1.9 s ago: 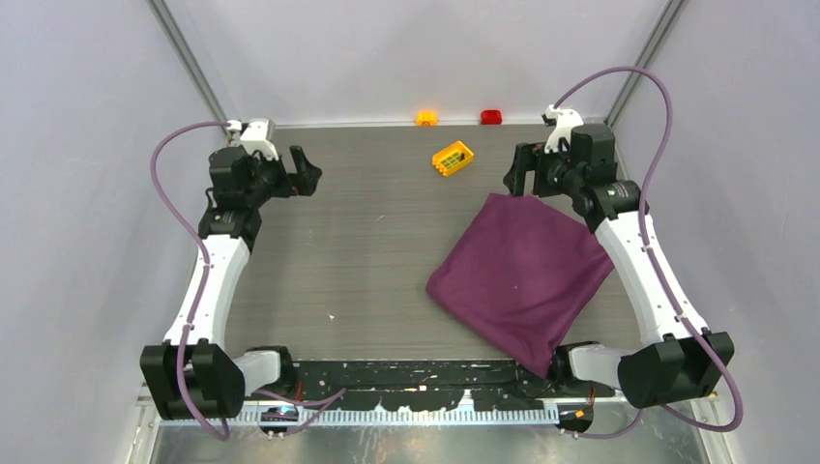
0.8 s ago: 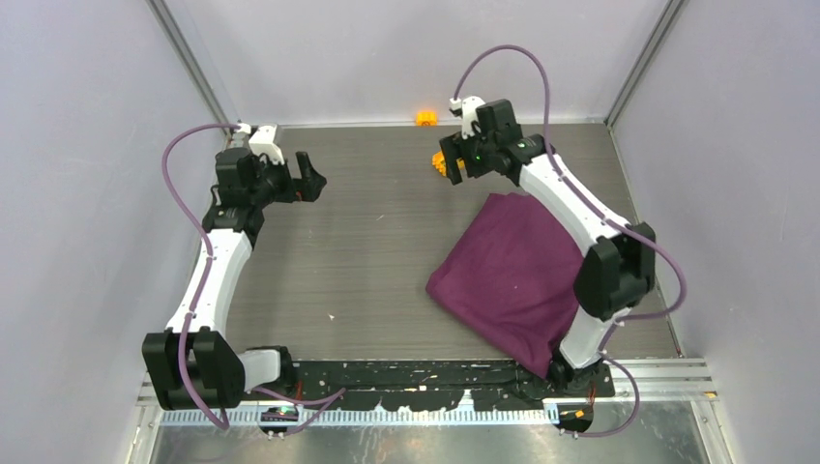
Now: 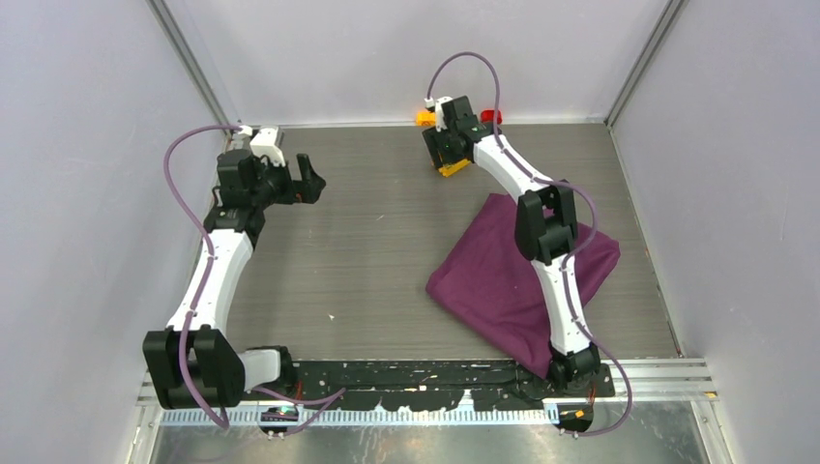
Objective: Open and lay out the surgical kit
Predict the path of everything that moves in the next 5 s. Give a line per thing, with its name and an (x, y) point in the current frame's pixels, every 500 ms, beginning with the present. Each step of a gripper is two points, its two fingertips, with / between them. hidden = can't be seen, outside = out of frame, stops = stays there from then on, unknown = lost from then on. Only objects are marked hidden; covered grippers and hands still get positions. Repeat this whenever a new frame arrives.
robot's right gripper: (435, 163)/(453, 156) (434, 167)/(447, 160) (434, 167)/(441, 164) (431, 149)/(434, 148) (418, 139)/(433, 131) (421, 141)/(439, 132) (424, 157)/(441, 147) (427, 171)/(443, 162) (431, 159)/(447, 150) (442, 151)/(458, 142) (448, 150)/(464, 140)

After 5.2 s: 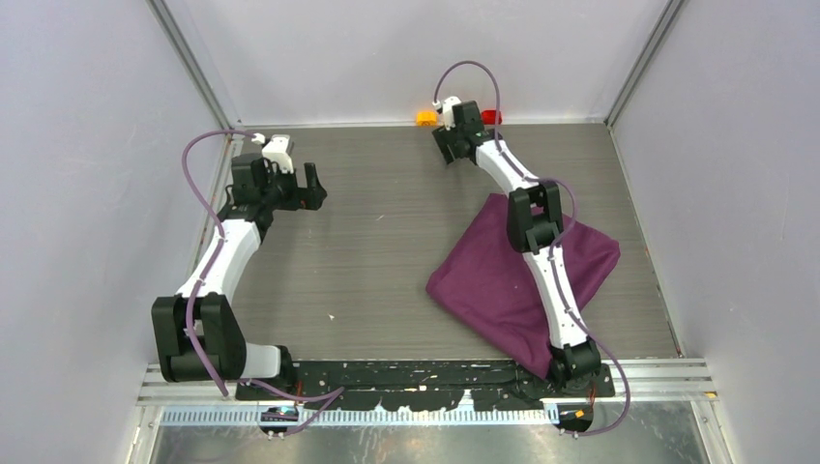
purple cloth wrap: (523, 277) (523, 277) (523, 277) (523, 277) (515, 266) (490, 239) (465, 218) (456, 213) (456, 213) (453, 210) (444, 200)
robot's left gripper: (292, 191)/(325, 193) (370, 198)/(393, 226) (466, 277)/(457, 319) (469, 288)/(458, 317) (446, 272)/(441, 293) (407, 233)/(405, 253) (366, 186)/(371, 219) (319, 198)/(342, 226) (364, 213)/(392, 216) (381, 221)/(401, 214) (375, 194)/(393, 184)
robot's right gripper: (449, 154)/(469, 142) (481, 148)/(509, 133) (554, 211)/(584, 204) (567, 231)/(595, 227) (559, 238)/(583, 236) (528, 218)/(552, 215) (508, 205)/(531, 205) (511, 204)/(534, 204) (510, 206)/(534, 207) (506, 211)/(527, 212) (489, 207)/(508, 211)

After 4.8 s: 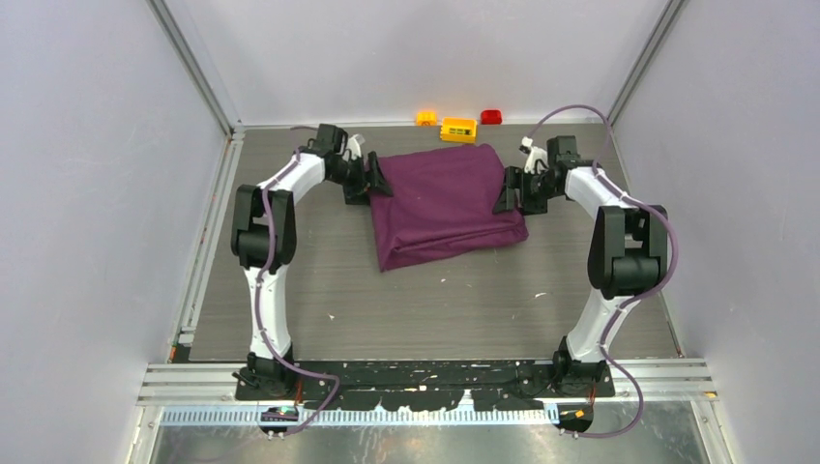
purple cloth wrap: (445, 205) (443, 190) (442, 184) (438, 180) stops
robot's left gripper: (376, 204)/(394, 194) (379, 183)/(396, 173) (382, 176)/(398, 165) (375, 173)/(391, 161) (373, 172)/(394, 159) (365, 141)/(392, 139) (480, 167)/(499, 185) (486, 189)/(505, 209) (492, 190)/(509, 209) stops
robot's right gripper: (493, 211)/(513, 214) (489, 198)/(508, 202) (489, 192)/(508, 197) (480, 190)/(500, 194) (477, 189)/(500, 193) (529, 156)/(554, 161) (548, 188)/(575, 194) (555, 199)/(581, 207) (556, 201)/(581, 210) stops

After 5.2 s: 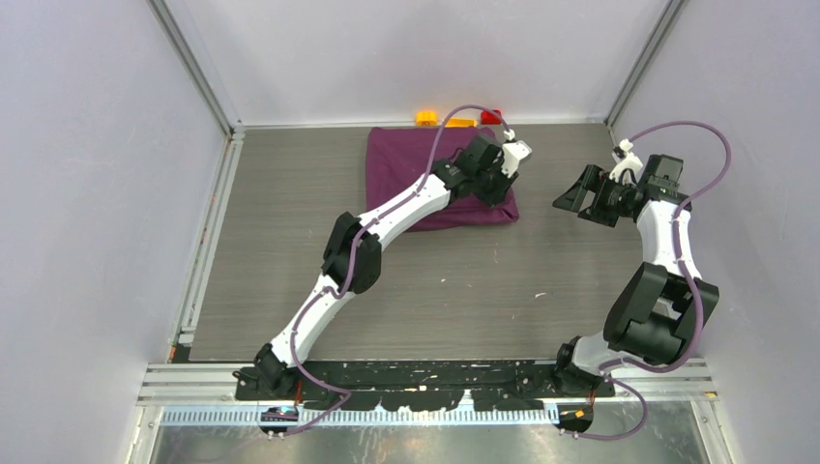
purple cloth wrap: (437, 179) (438, 179) (417, 180) (376, 184) (370, 186) (370, 186) (370, 186) (383, 183) (415, 180) (432, 186) (432, 186)
robot's left gripper: (500, 196)/(505, 201) (499, 191)/(500, 192) (322, 115)/(323, 115) (169, 219)/(213, 215) (211, 192)/(251, 184) (240, 195)/(274, 186) (245, 199)/(277, 189) (248, 198)/(280, 188) (252, 198)/(283, 189) (260, 200)/(290, 191) (279, 201)/(309, 194)
robot's right gripper: (556, 204)/(578, 214) (556, 204)/(578, 213) (554, 203)/(576, 213) (536, 205)/(559, 211) (428, 199)/(448, 179) (381, 222)/(392, 200) (386, 214)/(388, 210) (430, 171)/(430, 171) (629, 194)/(664, 195) (616, 208)/(650, 211) (600, 201)/(627, 199)

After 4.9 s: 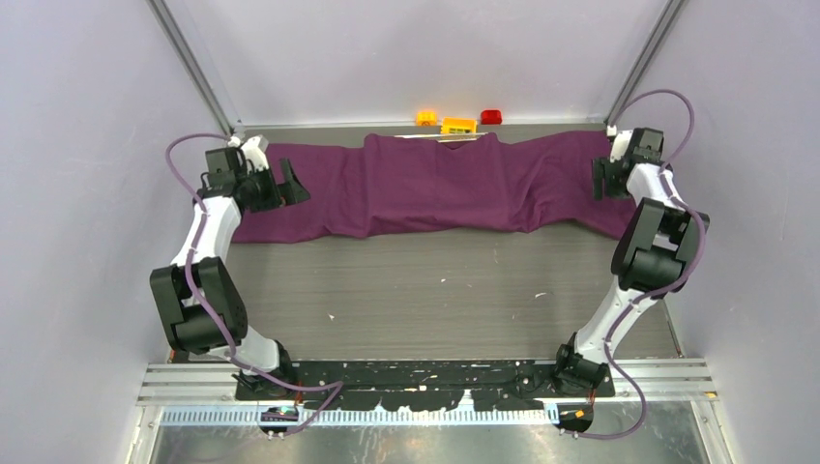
robot's left gripper: (279, 202)/(308, 195) (274, 201)/(305, 196) (266, 194)/(299, 193) (312, 157)/(335, 154) (338, 148)/(356, 141) (359, 144)/(371, 134) (370, 140)/(373, 137) (371, 138)/(372, 137) (370, 140)/(371, 139) (381, 212)/(382, 213) (376, 227)/(377, 228)
robot's right gripper: (599, 198)/(626, 196) (614, 213)/(636, 207) (631, 217)/(655, 209) (576, 164)/(601, 159) (563, 185)/(587, 182) (559, 199)/(582, 197) (557, 207)/(580, 205) (557, 211)/(580, 209) (557, 209)/(581, 206) (541, 174)/(563, 172) (479, 181)/(495, 163)

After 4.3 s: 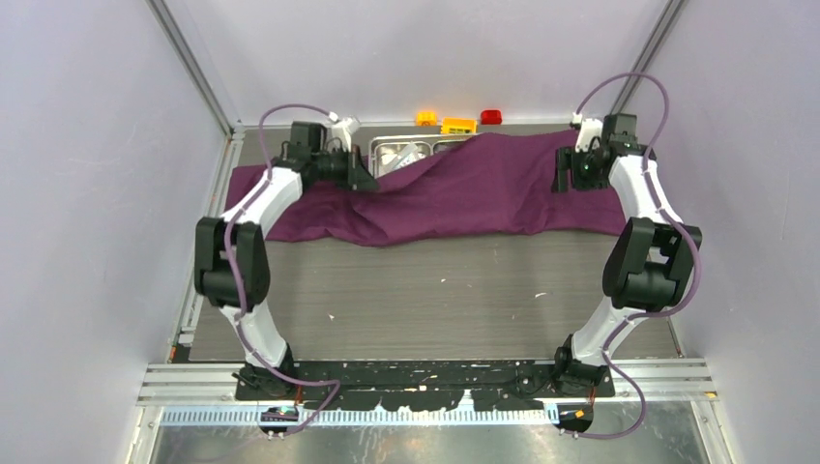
purple cloth wrap: (439, 191) (440, 192) (441, 194) (442, 195) (442, 195) (442, 195) (442, 196) (441, 200) (436, 216) (431, 234) (429, 240)
robot's left gripper: (378, 186)/(379, 186) (376, 229)/(377, 229) (380, 212)/(381, 212) (381, 206)/(381, 206) (379, 207)/(380, 207) (379, 207)/(379, 207) (376, 206)/(377, 207) (363, 215)/(364, 216) (338, 276)/(339, 278) (305, 271)/(325, 307) (310, 209)/(341, 223)
robot's right gripper: (553, 190)/(575, 188) (493, 178)/(511, 165) (469, 190)/(481, 168) (470, 187)/(478, 162) (468, 185)/(474, 161) (465, 180)/(469, 164) (469, 171)/(470, 170) (485, 179)/(485, 179) (488, 282)/(488, 282) (501, 319)/(505, 292) (493, 276)/(506, 254)

